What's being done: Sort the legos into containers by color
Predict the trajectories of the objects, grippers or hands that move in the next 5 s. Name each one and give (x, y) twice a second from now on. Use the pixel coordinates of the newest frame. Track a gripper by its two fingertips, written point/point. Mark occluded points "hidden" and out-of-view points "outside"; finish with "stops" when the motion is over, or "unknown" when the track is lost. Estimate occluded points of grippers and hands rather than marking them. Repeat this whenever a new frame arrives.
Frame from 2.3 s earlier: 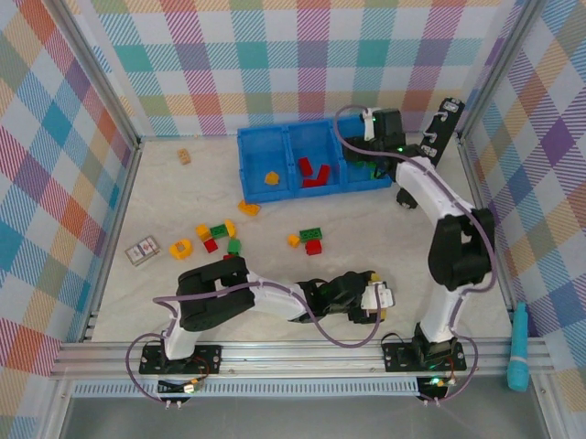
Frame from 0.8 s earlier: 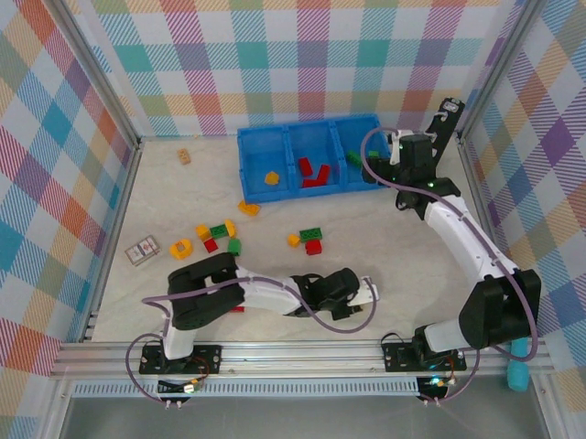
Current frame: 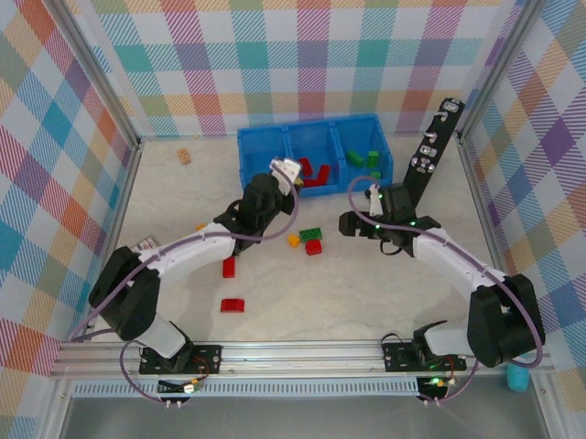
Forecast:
yellow square brick: (298, 182) hidden hidden (260, 185) stops
robot's left gripper: (285, 173)/(295, 179) (261, 152)/(271, 153) (258, 167)/(274, 167) (249, 152)/(270, 150) (234, 127)/(257, 123) (200, 167)/(226, 163) (187, 223)/(213, 220) (194, 266)/(217, 259) (201, 280)/(223, 272) (210, 264)/(234, 261) (215, 269)/(238, 267)
robot's right gripper: (342, 223)/(367, 224) (327, 236)/(353, 232) (322, 242)/(350, 237) (313, 251)/(339, 245) (303, 253)/(327, 248) (309, 253)/(321, 250) (313, 242)/(324, 238) (302, 178)/(314, 175) (299, 163)/(311, 161) (295, 168)/(313, 166) (296, 170)/(313, 167)

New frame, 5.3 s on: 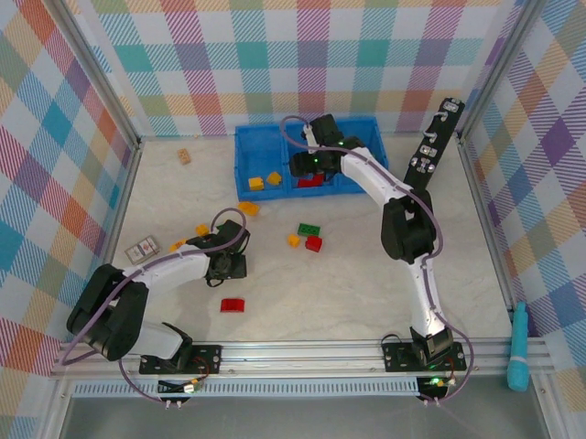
long red brick: hidden hidden (256, 210) (297, 160) hidden hidden (305, 152) stops
red square brick: (313, 243) (313, 243) (313, 243) (313, 243) (313, 243) (314, 244) (319, 245) (325, 233) hidden hidden hidden
robot's left gripper: (219, 270)/(238, 269) (227, 270)/(236, 270) (250, 219)/(259, 219) (292, 168)/(300, 167) (304, 163)/(319, 162) (294, 146)/(313, 147) (246, 157)/(268, 157) (229, 173)/(252, 172) (209, 200)/(233, 200) (225, 244)/(246, 241) (267, 248)/(288, 243)
robot's right gripper: (294, 169)/(314, 166) (306, 166)/(328, 161) (319, 210)/(341, 208) (306, 231)/(330, 232) (306, 238)/(329, 241) (307, 239)/(326, 240) (312, 239)/(324, 240) (320, 228)/(332, 227) (314, 160)/(325, 158) (305, 157)/(316, 155) (302, 166)/(318, 164)

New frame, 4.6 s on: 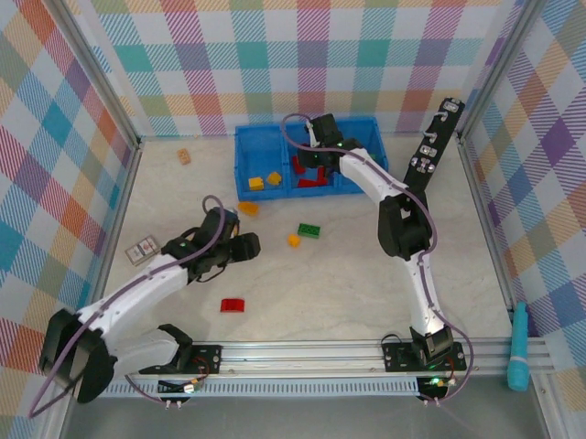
small yellow brick: (293, 241) hidden hidden hidden hidden hidden hidden hidden hidden hidden (264, 161)
robot's left gripper: (233, 248)/(254, 244) (274, 245)/(295, 240) (282, 249)/(302, 241) (285, 248)/(302, 241) (283, 246)/(297, 242) (276, 242)/(285, 241) (270, 228)/(277, 228) (250, 154)/(258, 153) (257, 160)/(266, 157) (255, 154)/(268, 149) (212, 154)/(231, 152)
robot's right gripper: (304, 157)/(317, 155) (302, 169)/(318, 167) (311, 171)/(329, 169) (321, 197)/(340, 195) (321, 200)/(340, 198) (320, 202)/(340, 199) (321, 207)/(341, 205) (323, 219)/(343, 217) (314, 226)/(334, 223) (307, 234)/(327, 220) (305, 246)/(309, 221)

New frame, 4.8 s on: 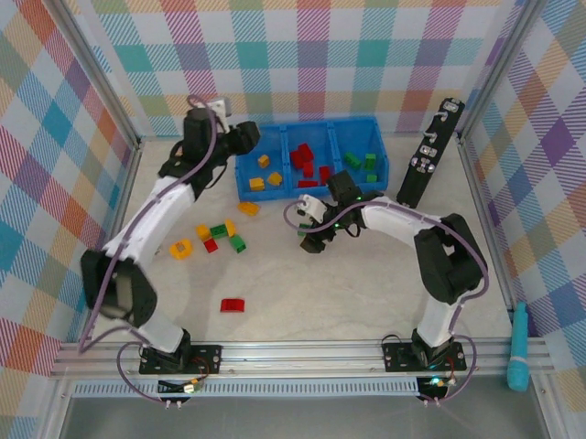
yellow square brick: (256, 184) (256, 184) (256, 184) (256, 184) (256, 184) (256, 184) (256, 187) (260, 198) stops
long green brick: (309, 230) (309, 232) (311, 229) (326, 192) (349, 135) hidden hidden (350, 156) hidden hidden (350, 156)
green square brick: (237, 243) (237, 243) (237, 243) (237, 243) (237, 243) (237, 243) (237, 243) (237, 243) hidden (239, 243) (252, 220)
yellow curved brick: (248, 208) (248, 208) (248, 208) (248, 208) (248, 208) (248, 208) (250, 213) (251, 220) stops
robot's left gripper: (237, 131)/(253, 128) (172, 193)/(198, 193) (170, 209)/(196, 211) (172, 218)/(199, 221) (174, 221)/(201, 224) (174, 224)/(201, 227) (186, 235)/(209, 232) (215, 244)/(234, 236) (227, 245)/(246, 238) (233, 246)/(244, 241) (242, 228)/(250, 225)
robot's right gripper: (302, 244)/(311, 221) (307, 243)/(309, 219) (308, 243)/(309, 233) (324, 197)/(328, 189) (349, 129)/(357, 124) (349, 151)/(357, 148) (346, 157)/(367, 150) (343, 135)/(368, 125) (318, 173)/(341, 159) (316, 181)/(339, 166) (314, 205)/(334, 188)

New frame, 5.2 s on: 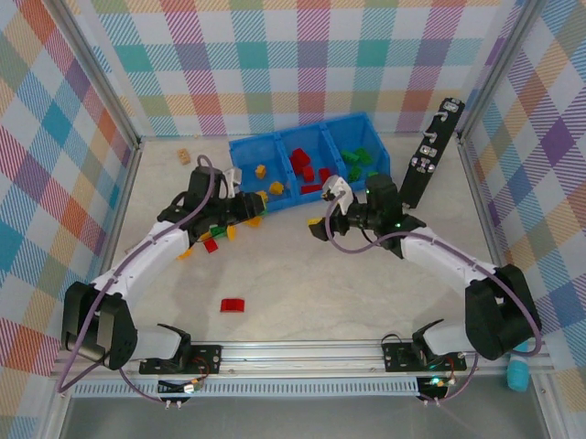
green square brick: (261, 204) (276, 193) (277, 194) (278, 196) (279, 197) (293, 186) (327, 158) (341, 148) hidden hidden hidden
robot's left gripper: (255, 207)/(262, 204) (273, 194)/(277, 189) (275, 195)/(278, 191) (276, 197)/(279, 193) (277, 200)/(280, 196) (263, 206)/(275, 196) (216, 213)/(239, 204) (185, 242)/(212, 234) (183, 214)/(210, 220) (196, 208)/(214, 228) (200, 202)/(217, 223)
robot's right gripper: (307, 221)/(322, 198) (279, 228)/(289, 194) (274, 213)/(287, 180) (271, 211)/(279, 184) (274, 205)/(277, 191) (291, 198)/(296, 187) (327, 158)/(336, 149) (342, 144)/(352, 137) (340, 145)/(359, 135) (310, 143)/(331, 127) (275, 159)/(297, 151)

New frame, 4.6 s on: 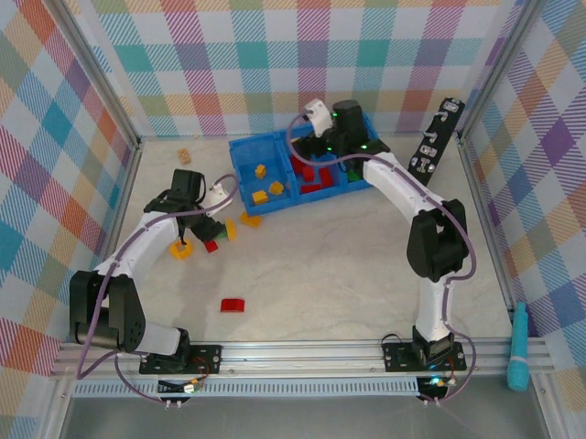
yellow square brick: (260, 198) (260, 198) (264, 198) (263, 185) (263, 177) (263, 177) (263, 177) (263, 177) (263, 177) (263, 177) hidden
small yellow brick: (260, 171) (260, 171) (262, 171) (269, 160) (274, 154) stops
long red brick: (301, 156) hidden hidden hidden hidden hidden (313, 155) (313, 155) (313, 155) (313, 155) hidden
long green brick: hidden hidden (350, 153) (355, 160) (359, 165) hidden hidden hidden hidden hidden hidden
green square brick: hidden hidden (351, 146) (361, 153) (367, 157) hidden hidden hidden hidden hidden (367, 157)
green rectangular brick: (219, 231) (219, 231) (219, 231) hidden hidden hidden hidden hidden (211, 191) (221, 191) (230, 191)
robot's left gripper: (197, 207)/(215, 227) (199, 202)/(216, 223) (203, 204)/(220, 226) (209, 209)/(221, 231) (209, 214)/(220, 234) (213, 218)/(223, 237) (216, 225)/(222, 236) (217, 227)/(221, 234) (205, 189)/(211, 197) (218, 185)/(225, 194) (236, 188)/(242, 198)
robot's right gripper: (294, 142)/(315, 126) (276, 165)/(298, 159) (285, 169)/(293, 168) (290, 159)/(298, 160) (278, 150)/(298, 155) (272, 134)/(295, 134) (273, 135)/(296, 133) (276, 135)/(300, 130) (285, 159)/(308, 145) (285, 168)/(297, 153) (247, 183)/(257, 171)

